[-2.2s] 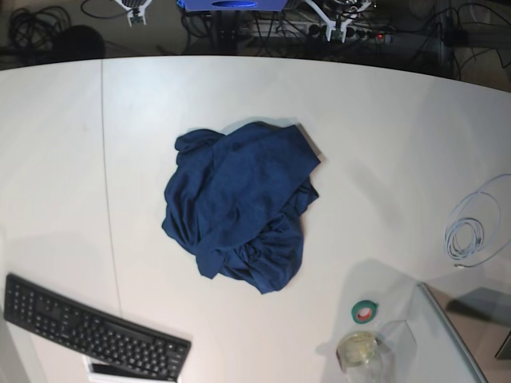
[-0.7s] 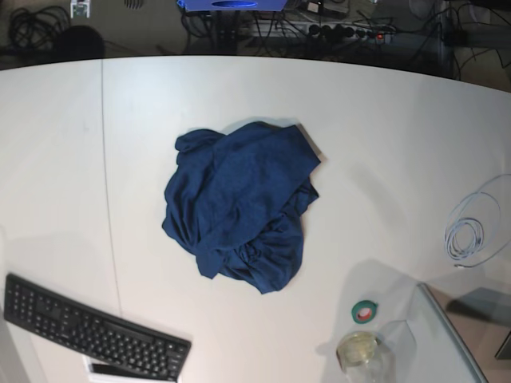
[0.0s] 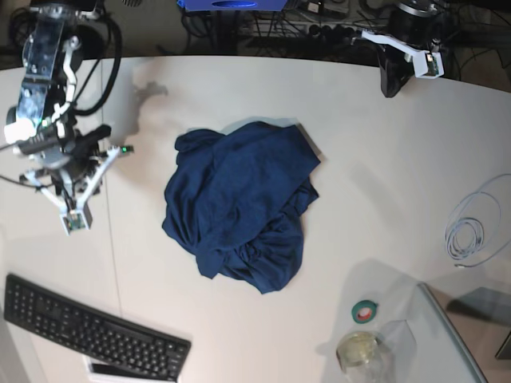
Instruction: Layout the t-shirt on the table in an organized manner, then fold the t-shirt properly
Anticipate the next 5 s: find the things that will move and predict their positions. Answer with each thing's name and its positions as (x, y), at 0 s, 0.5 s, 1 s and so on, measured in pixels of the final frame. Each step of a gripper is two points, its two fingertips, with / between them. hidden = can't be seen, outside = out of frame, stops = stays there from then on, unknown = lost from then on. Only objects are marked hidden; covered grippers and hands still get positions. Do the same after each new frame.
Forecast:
dark blue t-shirt: (241, 203) (241, 203) (241, 203) (237, 197) (226, 194) (198, 185) (174, 178) (168, 176) (186, 169) (203, 160) (210, 158)
robot's left gripper: (387, 90)/(387, 90) (388, 99)/(388, 99) (390, 100)/(386, 100) (393, 110)/(388, 110) (357, 199)/(352, 199) (265, 193)/(265, 193) (286, 171)/(286, 171) (231, 192)/(231, 192) (293, 152)/(293, 152) (360, 181)/(360, 181) (222, 157)/(222, 156)
robot's right gripper: (94, 185)/(93, 186) (214, 240)/(179, 256) (213, 249)/(211, 250) (178, 220)/(176, 221) (153, 207)/(152, 208) (81, 205)/(79, 205) (40, 170)/(38, 170) (51, 166)/(21, 162) (102, 172)/(98, 172) (153, 142)/(149, 143) (111, 162)/(106, 163)

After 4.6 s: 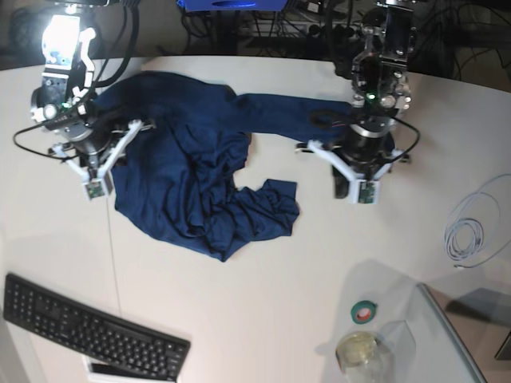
dark blue t-shirt: (206, 158) (211, 158) (235, 163) (260, 168) (279, 172) (279, 172) (279, 172) (279, 172) (279, 170) (279, 168) (278, 166)
robot's left gripper: (344, 190)/(344, 190) (232, 160)/(231, 160) (307, 180)/(307, 180) (382, 176)/(382, 176) (425, 141)/(425, 141) (451, 88)/(426, 96) (460, 124)/(430, 137) (448, 125)/(421, 140) (433, 122)/(432, 123) (432, 106)/(431, 106) (478, 109)/(448, 117)
robot's right gripper: (130, 160)/(125, 162) (113, 146)/(109, 146) (135, 175)/(130, 175) (153, 205)/(122, 210) (172, 123)/(141, 130) (194, 111)/(164, 115) (197, 108)/(168, 111) (197, 114)/(168, 117) (191, 113)/(189, 113) (185, 122)/(184, 123) (185, 123)/(183, 123)

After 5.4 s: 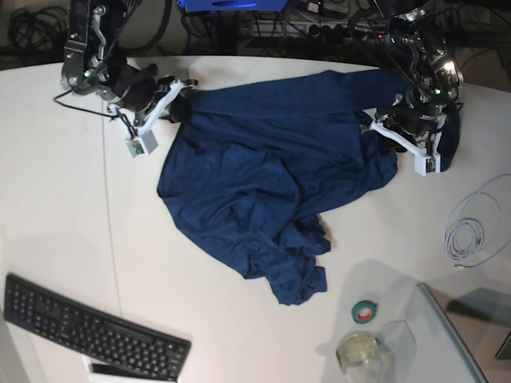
dark blue t-shirt: (278, 166) (290, 177) (303, 188) (289, 177) (288, 175) (287, 173) (286, 171) (284, 170) (284, 170) (278, 176) (272, 173)
robot's left gripper: (395, 150)/(383, 152) (381, 153)/(379, 154) (438, 198)/(435, 199) (383, 178)/(380, 177) (409, 145)/(380, 141) (436, 138)/(407, 140) (424, 93)/(397, 95) (411, 147)/(382, 147) (400, 140)/(373, 142) (404, 146)/(403, 146) (454, 162)/(452, 162)
robot's right gripper: (184, 123)/(182, 123) (166, 129)/(165, 129) (153, 162)/(151, 162) (157, 140)/(155, 141) (153, 138)/(152, 138) (153, 134)/(152, 135) (128, 136)/(127, 136) (129, 136)/(127, 136) (128, 136)/(127, 136) (117, 140)/(116, 140) (102, 132)/(100, 132)

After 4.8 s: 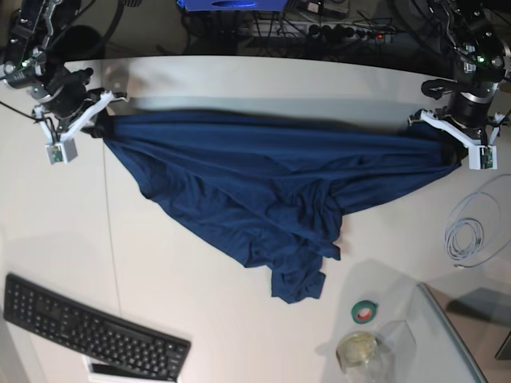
dark blue t-shirt: (273, 180) (270, 172) (270, 224) (262, 225) (251, 164) (267, 169) (265, 214) (222, 193) (232, 185) (217, 234) (217, 249)
robot's left gripper: (447, 164)/(445, 164) (454, 164)/(452, 164) (448, 297)/(446, 297) (423, 279)/(421, 279) (421, 130)/(419, 129) (485, 172)/(484, 173) (492, 273)/(490, 273) (464, 228)/(463, 228) (466, 254)/(465, 254) (382, 370)/(381, 371) (387, 324)/(344, 339)
robot's right gripper: (104, 140)/(102, 140) (98, 126)/(96, 126) (54, 250)/(52, 251) (55, 206)/(53, 206) (75, 108)/(73, 108) (27, 160)/(26, 160) outside outside outside (5, 342)/outside (27, 277)/outside

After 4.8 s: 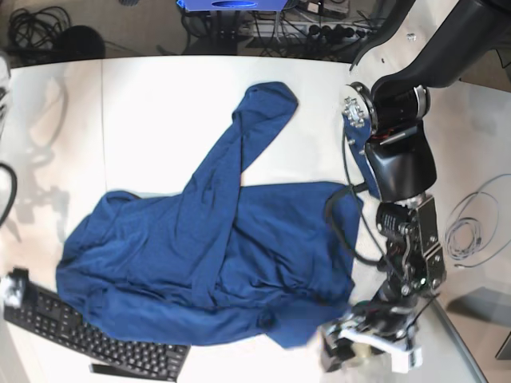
dark blue t-shirt: (217, 249) (217, 249) (217, 249) (217, 249) (216, 247) (213, 244) (212, 243) (212, 243) (212, 233) (219, 226) (220, 226)
robot's left gripper: (369, 357)/(324, 370) (386, 221)/(343, 230) (368, 196)/(325, 191) (352, 195)/(347, 194) (356, 204)/(356, 204) (359, 191)/(347, 194) (363, 167)/(341, 173) (355, 192)/(337, 203) (370, 205)/(370, 205) (411, 218)/(411, 218) (378, 212)/(378, 212)
robot's right gripper: (31, 316)/outside (44, 224)/(15, 214) (84, 222)/(61, 211) (101, 226)/(79, 214) (108, 216)/(107, 216) (100, 204)/(99, 204) (99, 204)/(99, 204) (100, 204)/(99, 204) (87, 199)/(87, 199) (103, 194)/(103, 194) (115, 206)/(95, 202)

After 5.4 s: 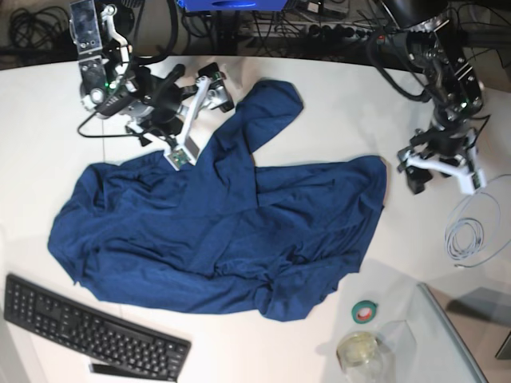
dark blue t-shirt: (217, 227) (217, 227) (215, 232) (211, 239) (209, 241) (209, 241) (209, 241) (207, 236) (203, 228) stops
robot's left gripper: (437, 178)/(410, 191) (489, 126)/(465, 141) (490, 122)/(466, 137) (488, 123)/(464, 138) (467, 133)/(442, 145) (441, 140)/(414, 150) (427, 139)/(427, 139) (440, 130)/(440, 130) (440, 132)/(440, 132) (440, 133)/(440, 133) (398, 155)/(398, 155)
robot's right gripper: (227, 114)/(185, 133) (276, 103)/(240, 120) (239, 169)/(238, 170) outside (167, 287)/(117, 298) (93, 183)/(55, 168) (113, 200)/(72, 191) (102, 172)/(102, 172) (126, 118)/(125, 118) (148, 116)/(124, 117) (76, 167)/(58, 159)

